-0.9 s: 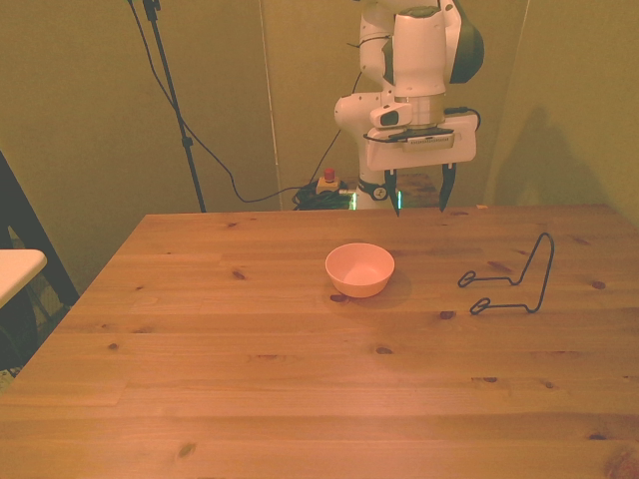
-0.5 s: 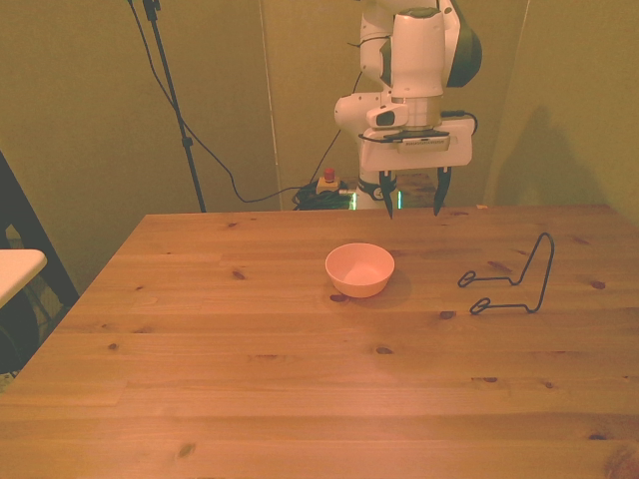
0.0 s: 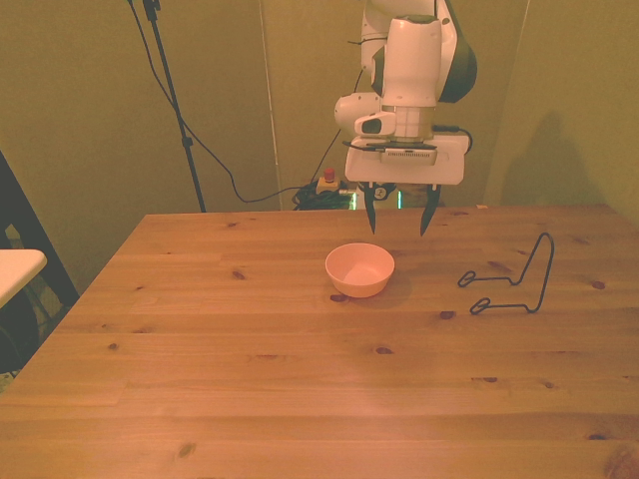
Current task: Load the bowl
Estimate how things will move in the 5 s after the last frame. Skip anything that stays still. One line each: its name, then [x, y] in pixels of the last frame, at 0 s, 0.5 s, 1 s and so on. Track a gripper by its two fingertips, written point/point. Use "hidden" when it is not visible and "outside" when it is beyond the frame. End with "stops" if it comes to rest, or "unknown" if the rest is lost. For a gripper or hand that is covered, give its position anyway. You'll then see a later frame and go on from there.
pink bowl: [359, 269] [359, 269] [359, 269] [359, 269] [361, 271] [399, 233] [437, 228] [472, 233] [503, 239] [509, 251] [514, 262]
robot gripper: [373, 235]/[421, 236] [370, 270]/[418, 275] [371, 278]/[407, 282] [377, 280]/[397, 282] [386, 278]/[397, 283] [424, 222]/[435, 232] [458, 210]/[470, 218] [489, 212]/[502, 216] [516, 216]/[531, 218] [521, 228]/[536, 229] [525, 239]/[540, 240]

